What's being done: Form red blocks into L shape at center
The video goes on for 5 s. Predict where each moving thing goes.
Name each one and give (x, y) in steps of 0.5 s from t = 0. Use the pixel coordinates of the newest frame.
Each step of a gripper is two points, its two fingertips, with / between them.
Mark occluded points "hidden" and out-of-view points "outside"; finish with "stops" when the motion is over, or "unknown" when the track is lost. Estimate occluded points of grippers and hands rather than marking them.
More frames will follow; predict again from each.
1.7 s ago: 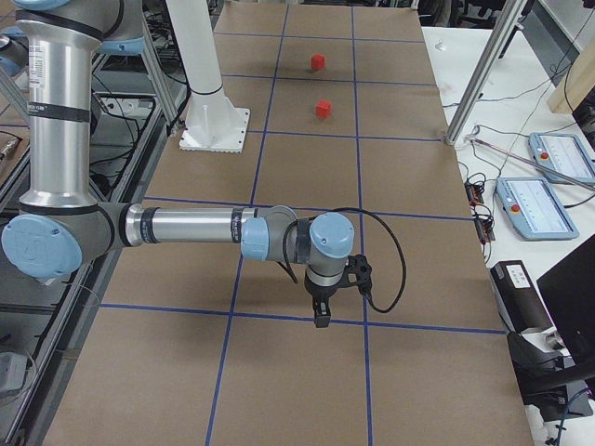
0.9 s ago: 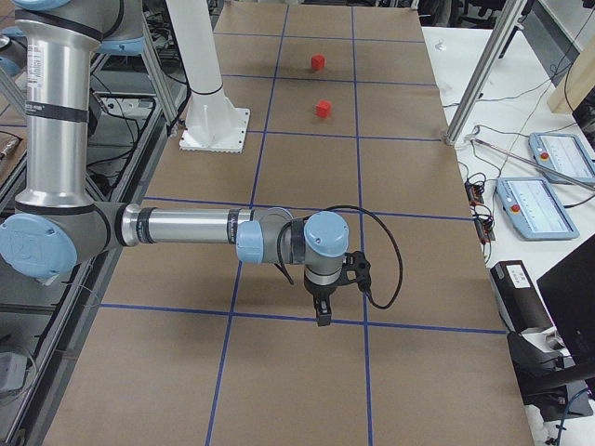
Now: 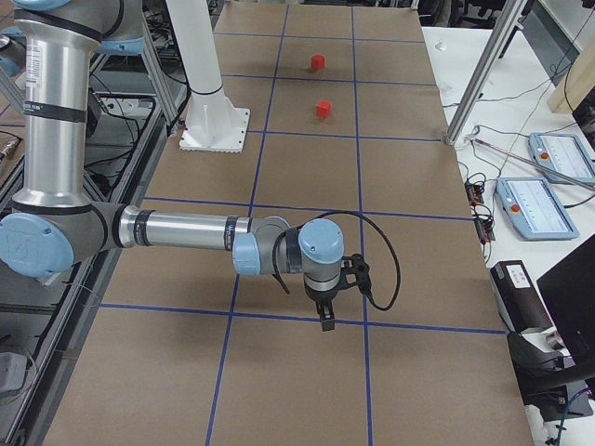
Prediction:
red cube: hidden hidden hidden hidden (326, 246) (326, 246) (326, 246) (326, 246) (327, 242) (329, 222) (330, 189)
robot's right gripper: (319, 290)/(326, 322) (317, 287)/(324, 320) (322, 268)/(323, 299) (328, 239)/(326, 266) (330, 220)/(336, 244) (327, 222)/(339, 243) (322, 229)/(334, 249) (321, 233)/(333, 253) (324, 239)/(331, 251) (328, 220)/(335, 232) (331, 183)/(335, 195)

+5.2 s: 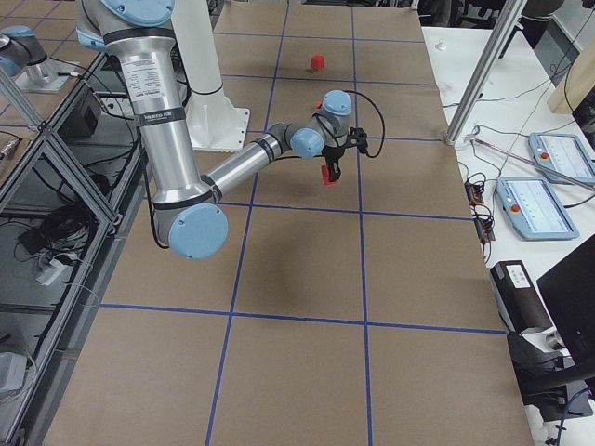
red cube: (330, 174) (325, 154) (321, 134) (318, 127) (317, 129) (318, 130) (318, 131) (318, 131) (318, 131) (318, 131) hidden
robot's right gripper: (327, 164)/(330, 176) (320, 129)/(320, 139) (323, 120)/(322, 129) (319, 125)/(318, 133) (318, 124)/(317, 133) (319, 125)/(318, 133) (319, 126)/(318, 134) (319, 125)/(318, 135) (319, 124)/(318, 135) (324, 113)/(323, 128) (331, 116)/(329, 133)

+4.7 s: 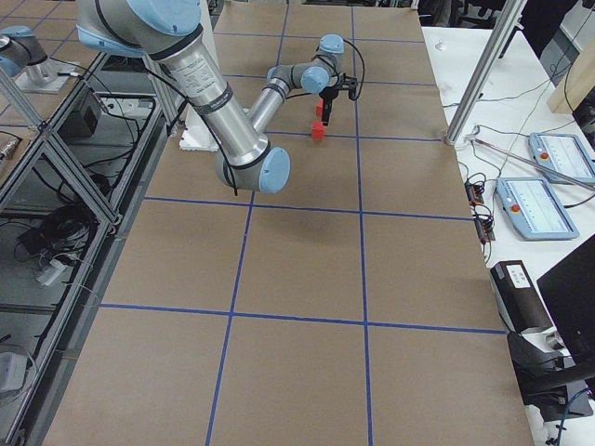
robot's left gripper: outside (332, 9)/(331, 14) (334, 37)/(330, 41) (326, 70)/(320, 75) (323, 88)/(314, 96) (326, 97)/(317, 106) (328, 100)/(319, 110) (328, 102)/(320, 111) (326, 103)/(321, 109) (333, 100)/(330, 106) (340, 112)/(339, 119)
robot's right gripper: (327, 110)/(325, 125) (335, 126)/(333, 145) (339, 156)/(338, 176) (339, 176)/(338, 197) (337, 181)/(337, 202) stops

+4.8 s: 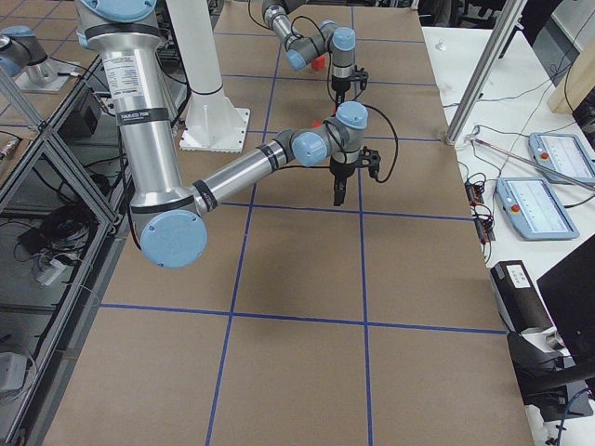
robot's left gripper: (339, 109)/(337, 116) (338, 117)/(337, 125) (334, 122)/(333, 130) (332, 123)/(331, 131) stops

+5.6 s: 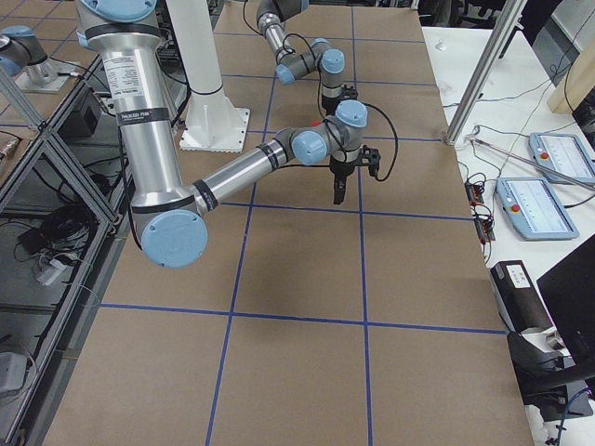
robot's left gripper: (330, 124)/(329, 132) (330, 124)/(329, 132) (330, 124)/(329, 132) (330, 124)/(329, 134) (332, 120)/(330, 134) (330, 98)/(329, 110) (326, 58)/(323, 68) (322, 35)/(324, 44) (323, 40)/(333, 47) (320, 47)/(332, 55) (318, 49)/(330, 57)

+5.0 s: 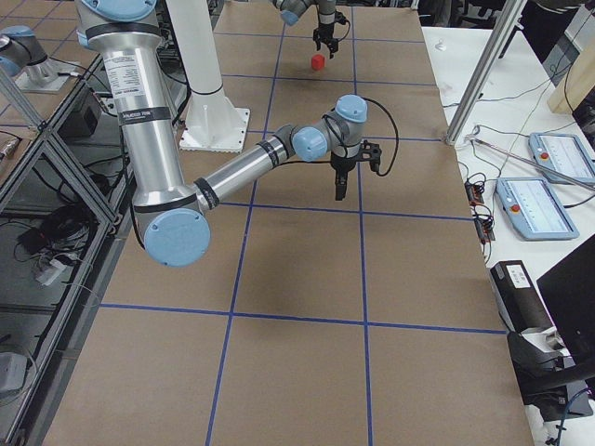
red cube: (318, 62) (318, 62) (318, 62) (320, 65) (327, 74) (334, 83) (341, 96) (335, 102) (330, 108) hidden hidden
robot's left gripper: (318, 49)/(330, 57) (316, 50)/(328, 58) (314, 52)/(325, 60) (312, 55)/(322, 63) (316, 62)/(323, 67) (327, 74)/(335, 78) (335, 93)/(346, 97) (327, 107)/(338, 110) (323, 112)/(335, 114) (324, 117)/(335, 119) (325, 118)/(336, 120)

